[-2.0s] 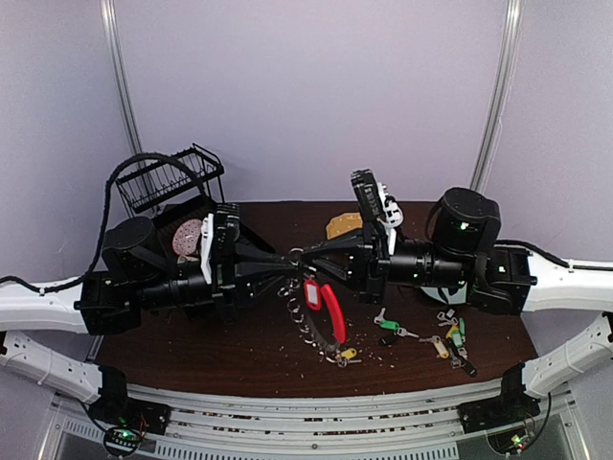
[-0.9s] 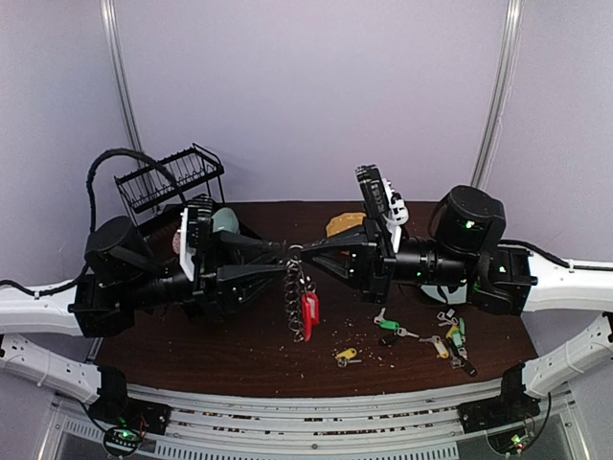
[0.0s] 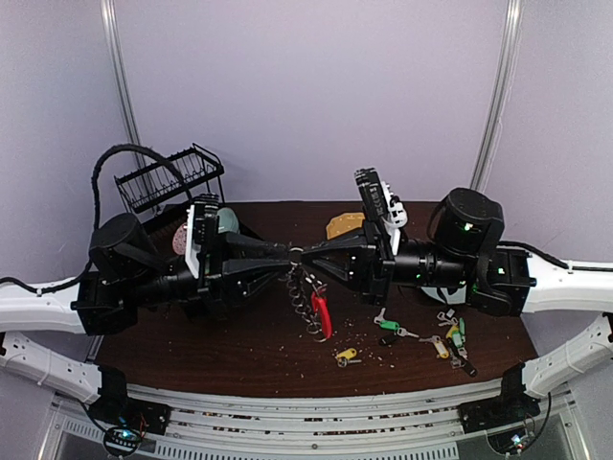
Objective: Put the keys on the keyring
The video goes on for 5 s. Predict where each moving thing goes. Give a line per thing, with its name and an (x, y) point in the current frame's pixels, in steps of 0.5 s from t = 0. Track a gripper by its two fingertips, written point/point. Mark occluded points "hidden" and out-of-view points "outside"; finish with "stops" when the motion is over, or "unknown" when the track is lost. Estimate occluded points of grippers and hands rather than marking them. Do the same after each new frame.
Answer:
red-handled keyring holder: (310, 302) (291, 294) (280, 295) (291, 305) (294, 330) (297, 343) (296, 325) (309, 338) (308, 324) (305, 307) (332, 307)
key with red tag: (317, 298) (299, 290) (294, 292) (306, 315) (302, 335) (309, 346) (318, 340) (318, 336) (316, 319) (314, 302) (332, 296)
left gripper: (290, 250)/(291, 265) (283, 246)/(284, 255) (281, 253)/(282, 258) (290, 283)/(293, 286) (295, 299)/(297, 303) (298, 307)/(299, 311) (299, 303)/(301, 308) (301, 302)/(303, 307) (304, 290)/(308, 295) (308, 278)/(313, 282) (319, 279)/(324, 282)
right gripper: (301, 252)/(301, 258) (311, 249)/(309, 264) (319, 244)/(316, 266) (313, 236)/(313, 263) (326, 264)/(330, 292) (329, 284)/(333, 309) (309, 283)/(311, 305) (307, 288)/(308, 304) (311, 261)/(312, 272) (316, 231)/(317, 237) (314, 236)/(315, 239)

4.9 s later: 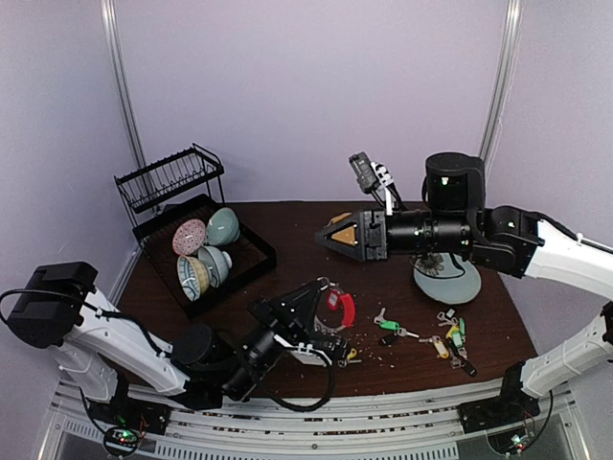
red-handled keyring holder: (333, 310) (320, 289) (311, 275) (309, 273) (307, 271) (301, 291) (292, 327) (287, 332) (289, 332) (292, 330) (297, 325)
key with red tag: (333, 298) (322, 280) (315, 269) (314, 267) (313, 266) (302, 282) (283, 311) (295, 310) (294, 309) (291, 310) (298, 306)
left gripper: (321, 281)/(326, 284) (308, 260)/(313, 263) (298, 247)/(304, 250) (294, 245)/(304, 251) (290, 244)/(304, 251) (290, 256)/(301, 266) (293, 278)/(298, 294) (296, 287)/(297, 298) (296, 283)/(296, 296) stops
right gripper: (315, 235)/(316, 239) (309, 242)/(310, 246) (305, 246)/(306, 250) (306, 244)/(307, 248) (307, 242)/(308, 247) (307, 255)/(308, 260) (307, 279)/(308, 285) (304, 286)/(305, 292) stops

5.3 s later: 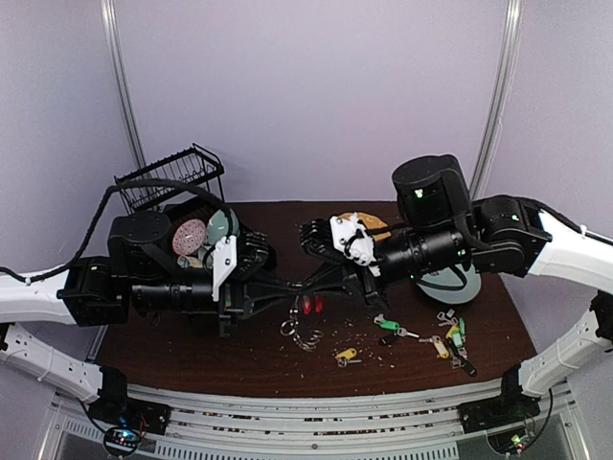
red-handled keyring holder: (304, 322) (291, 323) (277, 342) (278, 348) (282, 344) (288, 346) (291, 348) (292, 349) (293, 338) (290, 323) (282, 320)
key with red tag: (306, 303) (292, 305) (276, 323) (274, 328) (273, 328) (278, 331) (284, 331) (281, 330) (281, 321) (276, 310) (271, 306)
left gripper: (300, 287)/(300, 292) (290, 294)/(290, 299) (278, 308)/(278, 313) (279, 312)/(279, 318) (281, 312)/(281, 318) (281, 312)/(281, 317) (284, 313)/(284, 319) (286, 311)/(286, 317) (284, 301)/(284, 308) (286, 281)/(285, 297) (282, 292)/(282, 299)
right gripper: (301, 286)/(302, 291) (306, 276)/(308, 292) (316, 272)/(320, 296) (307, 299)/(314, 328) (290, 308)/(296, 333) (285, 307)/(290, 327) (285, 301)/(291, 321) (286, 307)/(289, 317) (286, 300)/(287, 306) (289, 288)/(291, 296) (312, 256)/(312, 279)

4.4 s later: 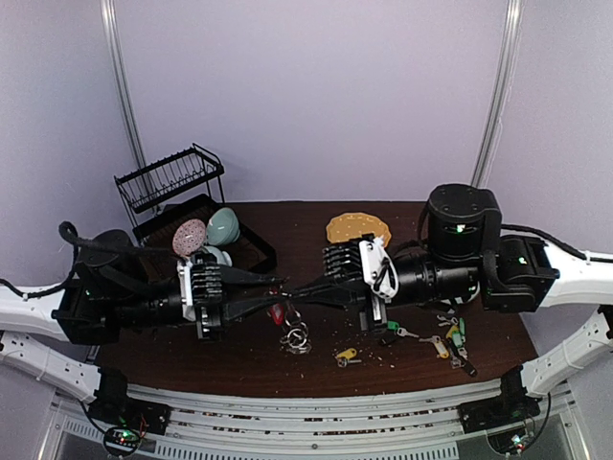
red-handled keyring holder: (291, 323) (283, 320) (277, 341) (272, 349) (272, 350) (272, 348) (284, 346) (301, 346) (308, 345) stops
key with red tag: (277, 310) (271, 307) (269, 322) (266, 333) (265, 335) (264, 333) (275, 332) (295, 333) (302, 334) stops
key with yellow tag: (348, 357) (348, 357) (348, 357) (348, 357) (344, 356) (338, 353) (336, 339) (332, 333) (323, 339) (318, 333) (318, 336)
left gripper: (286, 280)/(285, 297) (283, 290)/(282, 299) (279, 308)/(279, 313) (274, 322)/(274, 326) (273, 324)/(273, 328) (275, 321)/(275, 325) (283, 323)/(283, 327) (300, 325)/(300, 330) (309, 323)/(309, 327) stops
right gripper: (286, 292)/(288, 298) (309, 259)/(310, 281) (332, 257)/(330, 282) (341, 329)/(347, 339) (340, 350)/(347, 355) (334, 348)/(340, 352) (332, 332)/(336, 336) (331, 322)/(334, 327) (325, 325)/(328, 330) (319, 318)/(321, 323) (321, 322)/(323, 327)

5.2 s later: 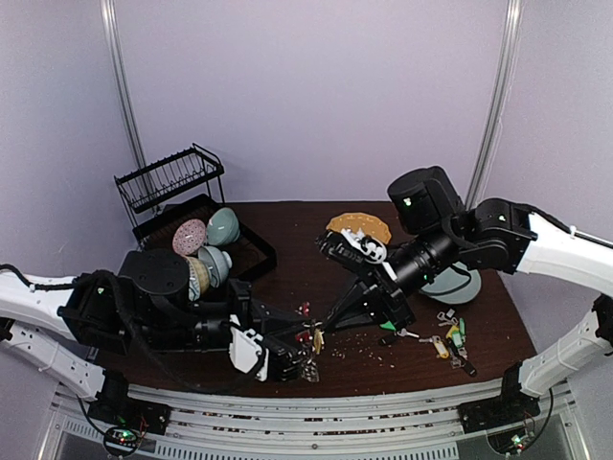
red-handled keyring holder: (306, 345) (306, 344) (306, 343) (304, 343) (301, 345) (294, 343) (287, 342) (299, 353) (305, 356) stops
key with red tag: (302, 334) (299, 333) (300, 333) (298, 333) (296, 333) (289, 330) (282, 327) (293, 333) (309, 334) stops
key with yellow tag: (318, 339) (317, 339) (314, 336) (315, 337) (315, 338) (315, 337) (315, 335) (317, 340) (319, 347) (316, 354) (312, 351)
left gripper: (309, 322)/(309, 327) (307, 319)/(307, 324) (307, 319)/(307, 324) (305, 321)/(305, 325) (303, 321)/(303, 326) (298, 318)/(298, 323) (293, 314)/(293, 319) (300, 323)/(300, 329) (305, 331)/(305, 336) stops
right gripper: (322, 326)/(324, 331) (320, 326)/(322, 331) (316, 320)/(318, 325) (312, 321)/(314, 325) (313, 323)/(315, 328) (315, 322)/(317, 327) (318, 322)/(320, 327) (318, 317)/(321, 322) (323, 334)/(326, 338) (317, 335)/(320, 340) (314, 335)/(317, 340)

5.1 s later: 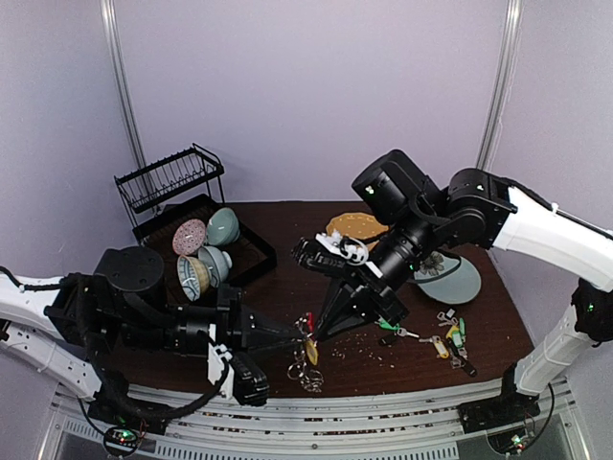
red-handled keyring holder: (306, 356) (305, 360) (301, 365) (301, 366) (300, 365) (296, 365) (290, 361) (288, 349) (285, 324) (276, 304) (269, 291)
key with red tag: (306, 334) (302, 342) (299, 352) (302, 350) (305, 352) (302, 351) (293, 344) (289, 329) (285, 300) (273, 282) (257, 280)
key with yellow tag: (311, 350) (310, 354) (312, 357) (311, 357) (312, 355) (307, 353) (304, 345) (302, 332) (296, 303) (288, 323) (286, 406)
left gripper: (305, 335)/(305, 340) (303, 341)/(303, 346) (305, 343)/(305, 348) (304, 341)/(304, 346) (303, 341)/(303, 346) (299, 342)/(299, 347) (297, 333)/(297, 338) (296, 318)/(296, 323) (286, 284)/(287, 289) (270, 255)/(272, 260) (262, 244)/(264, 249)
right gripper: (313, 335)/(316, 340) (310, 339)/(313, 343) (309, 341)/(312, 346) (308, 340)/(311, 345) (307, 339)/(310, 344) (302, 336)/(305, 341) (300, 327)/(303, 332) (296, 310)/(299, 315) (293, 281)/(296, 288) (291, 267)/(294, 276) (297, 258)/(298, 268)

